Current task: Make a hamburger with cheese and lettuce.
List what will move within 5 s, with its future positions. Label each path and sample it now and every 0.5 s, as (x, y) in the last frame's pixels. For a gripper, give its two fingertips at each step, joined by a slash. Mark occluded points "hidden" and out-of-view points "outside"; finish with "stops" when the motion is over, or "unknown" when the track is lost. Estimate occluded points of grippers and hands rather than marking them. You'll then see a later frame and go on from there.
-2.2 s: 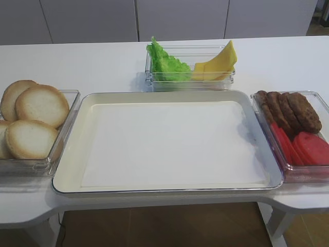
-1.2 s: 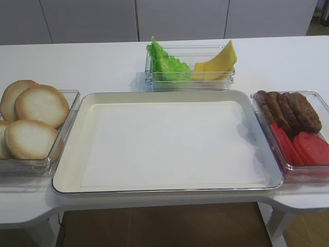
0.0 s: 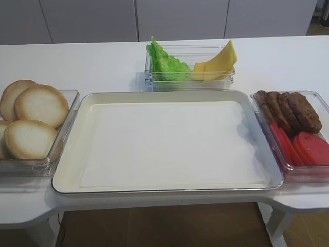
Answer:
toasted bun half: (23, 102) (23, 102) (23, 102) (23, 102) (23, 102) (24, 102) (24, 99) (21, 75) (15, 31) (42, 15) (113, 36)
robot's left gripper: outside outside/(7, 66) (2, 73)/(18, 74) (10, 83)/(22, 84) (12, 86)/(23, 86) (14, 90)/(23, 91) (16, 88)/(20, 88) (7, 72)/(11, 73) outside outside (91, 13)/(95, 10)

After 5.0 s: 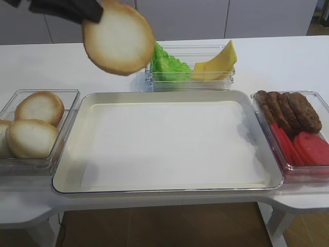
toasted bun half: (119, 38) (156, 81) (188, 105) (176, 130) (175, 137) (173, 139) (173, 143) stops
robot's left gripper: (95, 21)/(100, 18) (139, 63)/(143, 59) (167, 93)/(171, 89) (159, 119)/(163, 117) (158, 124)/(162, 122) (155, 125)/(165, 121) (154, 122)/(172, 112) (114, 101)/(137, 99) (37, 58)/(66, 61) outside outside

